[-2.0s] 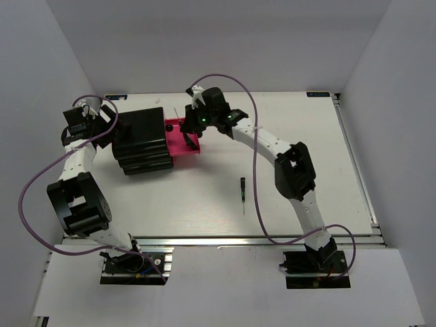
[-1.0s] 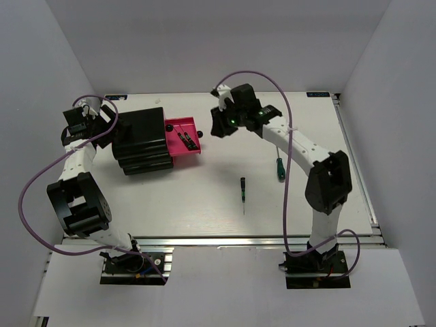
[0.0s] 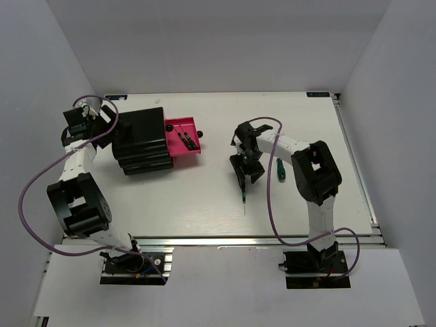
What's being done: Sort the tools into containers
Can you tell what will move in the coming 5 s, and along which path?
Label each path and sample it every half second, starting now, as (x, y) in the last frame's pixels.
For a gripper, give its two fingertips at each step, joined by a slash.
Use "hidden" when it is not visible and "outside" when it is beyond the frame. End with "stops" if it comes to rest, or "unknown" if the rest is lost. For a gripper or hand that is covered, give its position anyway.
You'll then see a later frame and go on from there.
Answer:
small black-green precision screwdriver: (183, 139) (183, 139) (183, 139) (183, 139) (183, 139) (183, 139) (183, 139) (168, 138) hidden hidden hidden
small black-green precision screwdriver: (244, 195) (244, 195) (221, 151) (188, 113) (179, 129) (179, 127) (179, 124) hidden hidden hidden hidden
pink drawer with black knob: (183, 137) (183, 137) (183, 137) (183, 137) (183, 137) (183, 137) (183, 137) (167, 138) (158, 139) stops
robot's right gripper: (240, 186)/(251, 183) (237, 190)/(242, 188) (224, 159)/(226, 157) (183, 110)/(185, 109) (176, 126)/(181, 124) (191, 117)/(191, 117) (202, 133)/(202, 133) (182, 131)/(182, 131) (169, 131)/(169, 131) (177, 128)/(177, 128) (177, 134)/(177, 134)

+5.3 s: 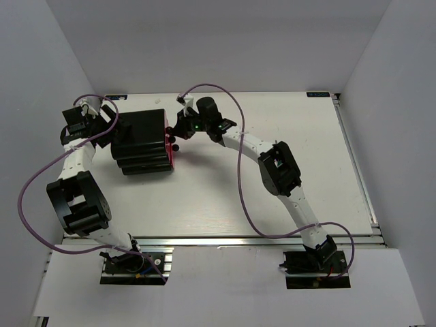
pink drawer with black knob: (156, 151) (156, 151) (156, 151) (155, 151) (155, 151) (155, 151) (155, 151) (162, 150) (185, 148) (188, 148) (190, 149)
robot's right gripper: (170, 134)/(170, 134) (186, 137)/(191, 132) (174, 156)/(177, 144) (171, 151)/(173, 143) (171, 151)/(175, 144) (170, 149)/(176, 146) (172, 150)/(175, 149) (176, 149)/(178, 148) (204, 147)/(206, 146) (219, 136)/(220, 136) (266, 160)/(283, 157)

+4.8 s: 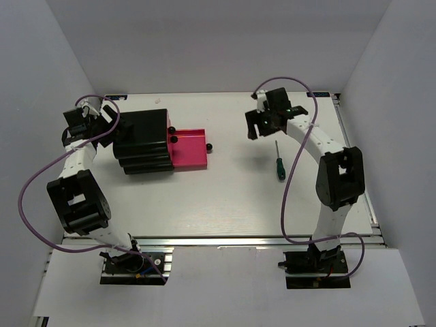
large green-handled screwdriver: (280, 163) (281, 163) (270, 157) (209, 138) (199, 144) (202, 150) (199, 151) (197, 151) (194, 150) stops
robot's right gripper: (248, 137)/(263, 132) (282, 172)/(298, 171) (279, 171)/(286, 170) (206, 141)/(211, 138) (204, 153)/(210, 150) (206, 159)/(212, 156) (201, 158)/(207, 155) (201, 159)/(206, 156) (197, 159)/(203, 155) stops

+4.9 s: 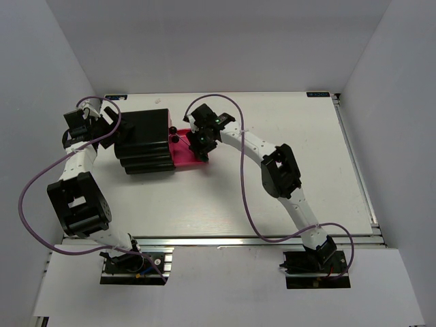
pink drawer with black knob: (191, 148) (191, 147) (191, 147) (192, 147) (192, 147) (192, 147) (193, 147) (193, 147) (188, 149) (167, 151) (160, 150)
robot's right gripper: (196, 158)/(202, 155) (197, 158)/(203, 154) (198, 159)/(204, 155) (200, 161)/(205, 157) (194, 158)/(199, 154) (192, 158)/(197, 153) (193, 151)/(198, 146) (227, 133)/(227, 133) (209, 148)/(209, 148) (186, 154)/(186, 154) (184, 154)/(185, 154)

